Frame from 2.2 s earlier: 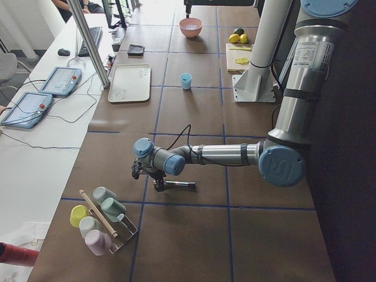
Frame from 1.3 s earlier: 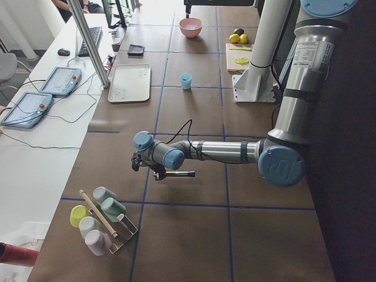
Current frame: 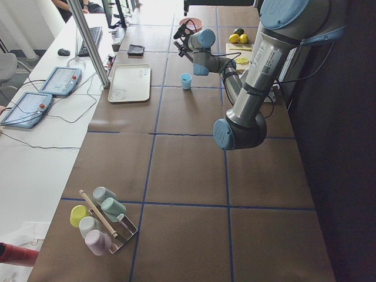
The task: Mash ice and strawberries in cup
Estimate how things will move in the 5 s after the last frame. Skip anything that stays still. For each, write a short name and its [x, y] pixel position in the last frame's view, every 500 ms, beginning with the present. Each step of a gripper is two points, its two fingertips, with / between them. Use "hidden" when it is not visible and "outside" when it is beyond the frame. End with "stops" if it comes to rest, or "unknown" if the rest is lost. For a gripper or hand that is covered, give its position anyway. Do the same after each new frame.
metal muddler with black tip: [186, 53] [185, 56] [185, 59] [185, 61] [186, 64] [186, 67] [186, 61] [185, 55] [176, 67] [167, 80] [169, 104]
robot's left gripper: [179, 51]/[181, 48] [177, 45]/[180, 42] [177, 52]/[180, 50] [180, 55]/[183, 53] [181, 56]/[184, 54] [182, 60]/[185, 58] [182, 56]/[185, 54] [179, 47]/[183, 45] [170, 49]/[173, 47] [160, 69]/[163, 67] [153, 97]/[156, 94]

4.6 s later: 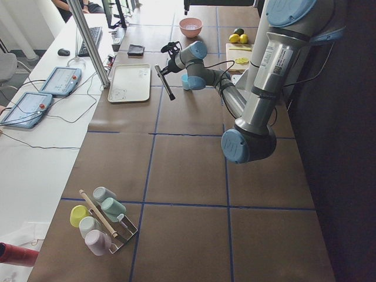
metal muddler with black tip: [165, 83] [170, 110] [175, 137] [175, 157] [175, 175] [175, 188] [175, 190] stops
robot's left gripper: [158, 76]/[161, 74] [153, 104]/[156, 101] [163, 138]/[164, 134] [166, 168]/[167, 164] [165, 186]/[165, 182] [164, 192]/[165, 188] [164, 192]/[165, 188] [164, 194]/[165, 184] [160, 184]/[162, 169] [152, 193]/[156, 174] [154, 204]/[158, 183]
robot's right gripper: [185, 17]/[187, 13] [185, 17]/[187, 13] [185, 17]/[187, 13] [185, 17]/[187, 13] [185, 17]/[187, 13] [185, 17]/[187, 13] [185, 17]/[187, 13] [185, 17]/[187, 13] [187, 17]/[188, 13] [189, 13]/[188, 8] [190, 10]/[189, 5]

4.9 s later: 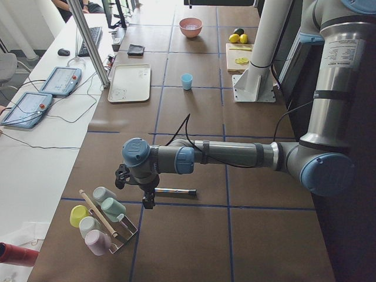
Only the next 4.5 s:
robot's left gripper: [153, 204]/[157, 184] [161, 198]/[164, 177] [164, 198]/[167, 177] [165, 198]/[167, 177] [166, 199]/[168, 178] [166, 199]/[168, 178] [164, 198]/[166, 177] [167, 200]/[169, 179] [168, 200]/[170, 179] [169, 202]/[172, 181]

